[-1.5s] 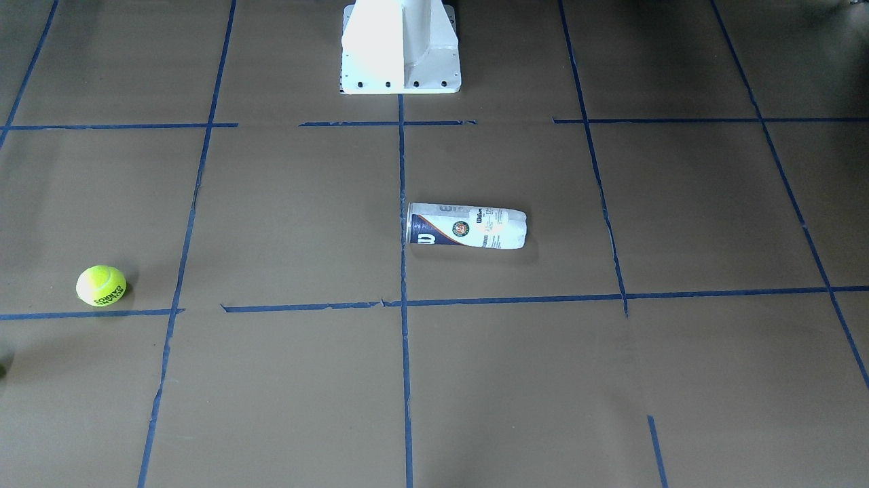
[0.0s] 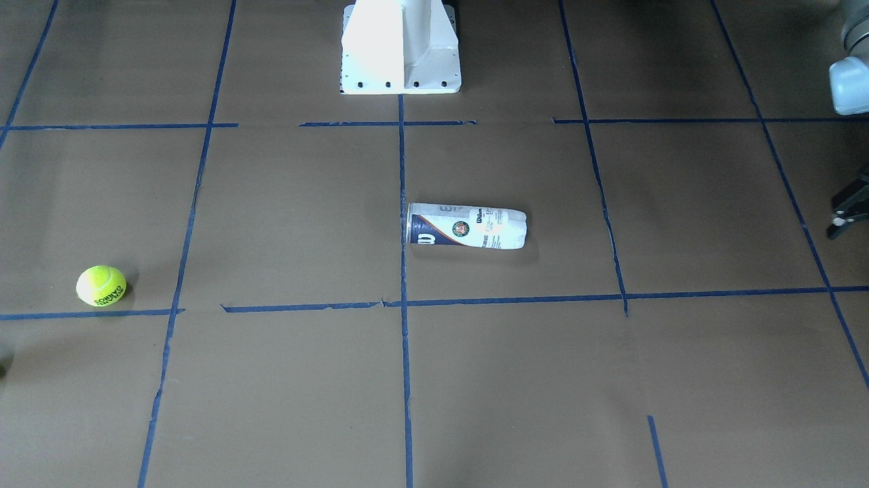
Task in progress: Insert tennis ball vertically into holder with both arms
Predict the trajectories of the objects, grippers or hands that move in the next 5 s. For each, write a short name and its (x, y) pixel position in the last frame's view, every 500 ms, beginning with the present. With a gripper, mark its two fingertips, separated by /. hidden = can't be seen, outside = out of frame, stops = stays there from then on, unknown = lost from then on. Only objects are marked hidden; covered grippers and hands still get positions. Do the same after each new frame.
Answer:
robot's left gripper: outside/(832, 235) (715, 287)/(664, 249) (534, 269)/(499, 226) (446, 234)/(424, 194) (436, 212)/(435, 175) (431, 211)/(434, 177) (423, 226)/(423, 192) (426, 231)/(424, 196) (426, 245)/(423, 208) (427, 250)/(424, 214) (429, 246)/(425, 215)

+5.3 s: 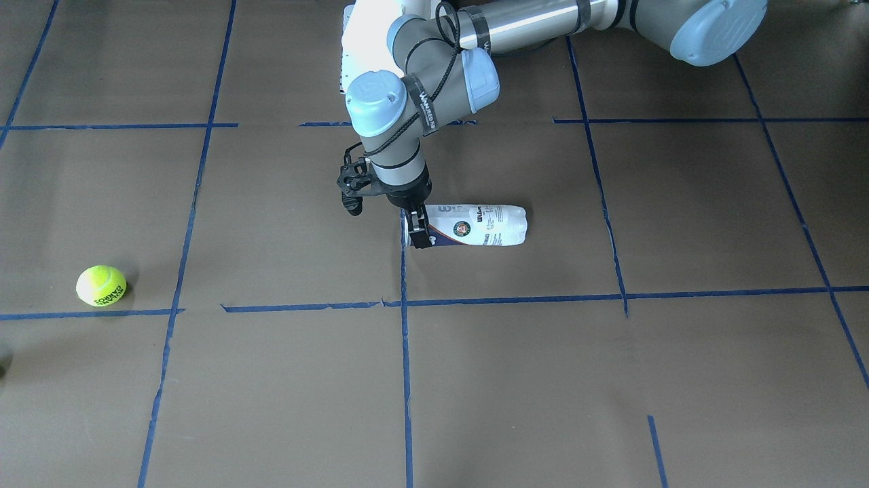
white tennis ball can: (467, 225) (429, 214) (391, 204) (394, 201) (399, 199) stops
robot's left gripper: (427, 245)/(422, 214) (402, 232)/(394, 197) (360, 221)/(349, 182) (371, 192)/(359, 151) (399, 195)/(386, 156) (403, 207)/(385, 169) (408, 214)/(386, 173) stops
robot's right gripper: outside outside outside outside outside outside outside outside (2, 253)/outside (94, 277)/(35, 295) (119, 282)/(62, 299)

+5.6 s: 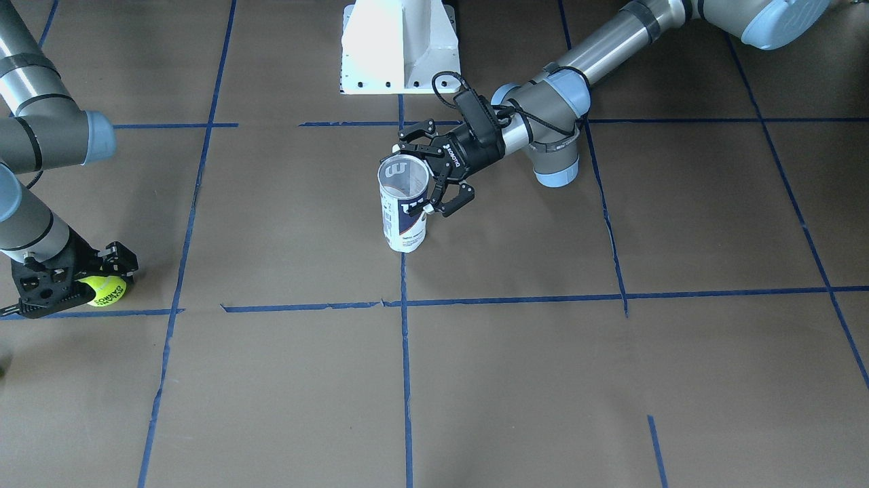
yellow tennis ball: (100, 286) (172, 244) (244, 203) (315, 161) (344, 159) (371, 160) (398, 161) hidden hidden hidden hidden
robot's right gripper: (132, 282)/(83, 296) (147, 288)/(108, 299) (221, 243)/(178, 251) (337, 170)/(294, 175) (397, 138)/(354, 141) (425, 156)/(382, 157) (425, 167)/(383, 168) (433, 164)/(375, 165) (430, 163)/(370, 165) (343, 200)/(279, 208) (177, 253)/(103, 271)

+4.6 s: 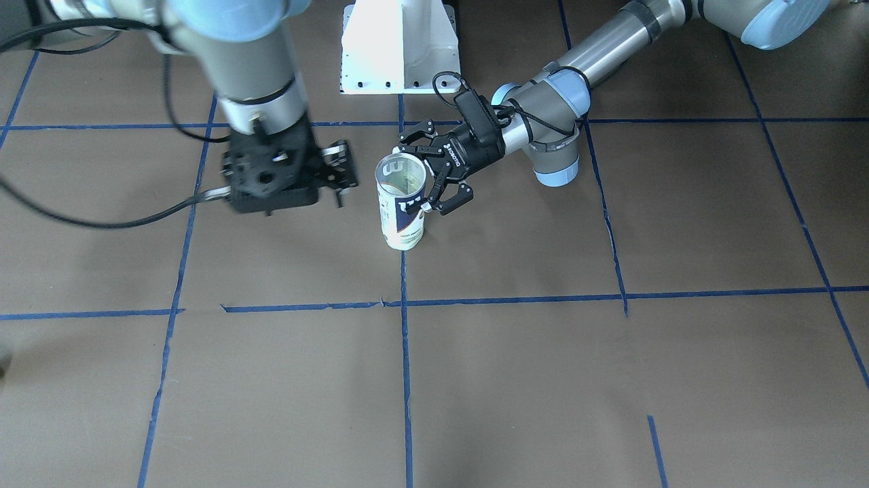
yellow tennis ball: hidden hidden hidden hidden hidden hidden hidden hidden hidden (191, 233) (276, 187)
robot's right gripper: (322, 208)/(256, 217) (149, 262)/(73, 282) (5, 330)/outside outside outside (1, 351)/outside outside (42, 369)/outside (138, 313)/(93, 326) (261, 201)/(218, 208) (362, 149)/(320, 151)

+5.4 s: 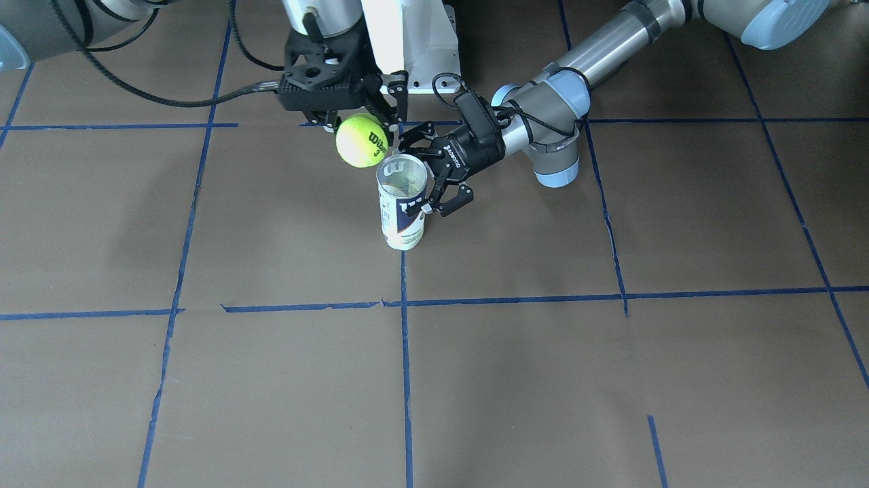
yellow tennis ball: (361, 141) (384, 163) (401, 183) (402, 198) stops
robot's left gripper: (404, 213)/(382, 172) (404, 213)/(382, 172) (404, 213)/(382, 172) (405, 214)/(383, 173) (405, 212)/(381, 168) (403, 195)/(376, 145) (441, 237)/(405, 189) (512, 314)/(463, 271) (634, 370)/(574, 333) (771, 363)/(706, 341) outside/(811, 299)
robot's right gripper: (404, 145)/(362, 146) (425, 147)/(384, 147) (444, 148)/(387, 148) (440, 149)/(379, 150) (353, 182)/(288, 189) (225, 222)/(154, 237) (89, 247)/(9, 269) outside outside outside outside

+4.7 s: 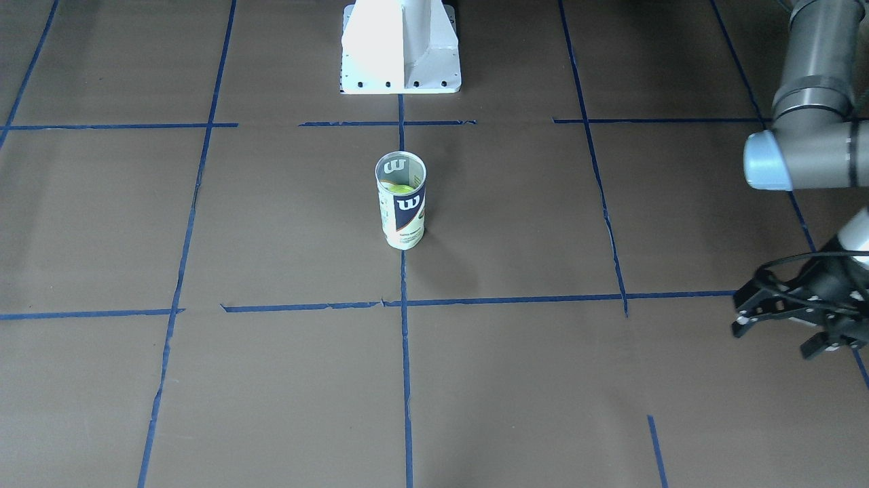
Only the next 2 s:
robot's left gripper: (827, 337)/(766, 320) outside/(858, 278) outside outside outside

